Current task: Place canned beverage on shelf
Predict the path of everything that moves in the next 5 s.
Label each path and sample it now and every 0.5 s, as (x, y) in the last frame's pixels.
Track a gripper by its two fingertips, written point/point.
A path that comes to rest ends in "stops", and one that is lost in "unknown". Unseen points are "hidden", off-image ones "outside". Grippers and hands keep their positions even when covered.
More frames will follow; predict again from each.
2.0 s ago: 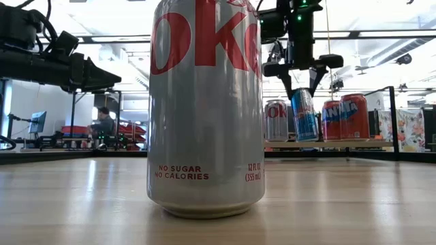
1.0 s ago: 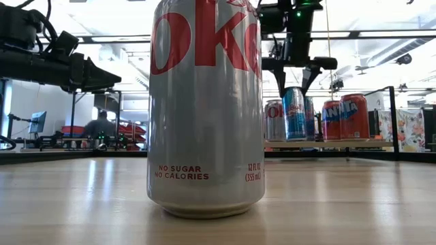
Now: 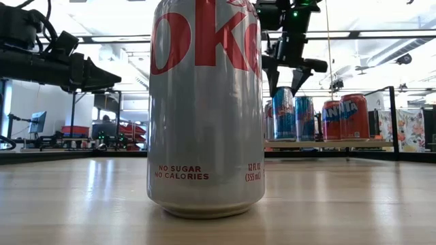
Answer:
slim blue can: (283, 113) (278, 113) (273, 114) (272, 114) (273, 114) stops
robot's right gripper: (268, 100)/(284, 101) (261, 99)/(275, 101) (257, 102)/(271, 104) (255, 104)/(272, 107) (259, 104)/(279, 106) (262, 98)/(284, 99) (263, 105)/(286, 108) (262, 108)/(285, 110) (262, 108)/(285, 109) (268, 109)/(279, 110) (268, 107)/(274, 108)

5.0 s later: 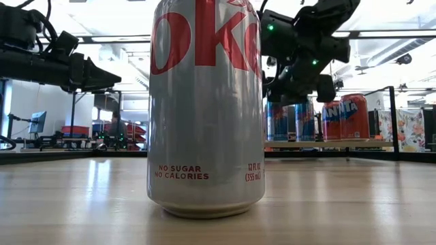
robot's right gripper: (268, 107)/(274, 108) (259, 104)/(280, 106) (255, 105)/(285, 109) (258, 112)/(288, 115) (256, 116)/(287, 118) (259, 117)/(289, 119) (263, 119)/(291, 120) (264, 119)/(293, 121) (261, 121)/(289, 121) (265, 121)/(285, 122) (266, 120)/(283, 121)

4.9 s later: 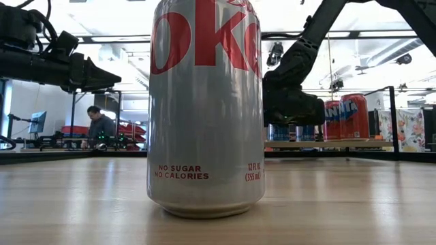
slim blue can: (278, 114) (292, 114) (307, 114) (315, 114) (317, 114) (318, 114) (320, 114) (319, 114) (317, 114) stops
robot's right gripper: (266, 121)/(283, 121) (274, 119)/(291, 119) (291, 124)/(308, 123) (300, 126)/(318, 124) (302, 127)/(320, 125) (303, 127)/(322, 125) (306, 130)/(327, 127) (305, 133)/(329, 131) (299, 130)/(321, 128) (299, 131)/(321, 128) (295, 130)/(323, 127)

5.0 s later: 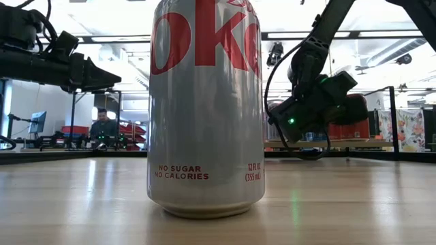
silver Diet Coke can: (206, 103) (206, 103) (206, 103) (206, 103) (206, 103) (206, 103) (206, 103) (206, 103) (206, 103) (205, 103) (181, 103)
robot's right gripper: (295, 130)/(323, 127) (295, 130)/(325, 124) (295, 130)/(327, 122) (270, 112)/(308, 109) (268, 89)/(322, 84) (235, 27)/(310, 42) outside/(360, 35) outside outside (155, 18)/(248, 88) (120, 89)/(216, 131)

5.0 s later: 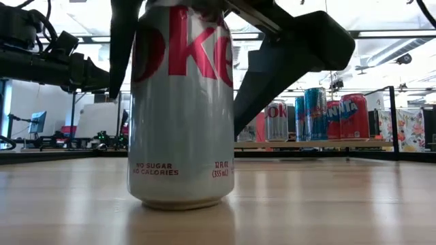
silver Diet Coke can: (181, 103) (209, 105) (236, 107) (266, 111) (239, 110) (236, 127) (252, 120) (268, 113) (283, 106) (282, 110) (284, 113)
robot's right gripper: (120, 89)/(216, 131) (129, 91)/(212, 123) (160, 102)/(226, 124) (214, 116)/(271, 123) (209, 109)/(252, 113) (215, 132)/(248, 131) (225, 114)/(255, 115) (255, 104)/(282, 104) (266, 113)/(291, 113) (265, 116)/(288, 117) (267, 117)/(290, 119)

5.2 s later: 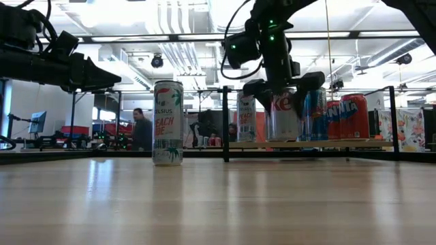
robot's right gripper: (269, 119)/(292, 121) (268, 121)/(290, 123) (263, 122)/(287, 123) (266, 123)/(289, 124) (266, 124)/(294, 124) (264, 124)/(294, 123) (260, 120)/(291, 119) (263, 116)/(295, 114) (268, 112)/(305, 111) (210, 63)/(249, 77) (173, 45)/(212, 68)

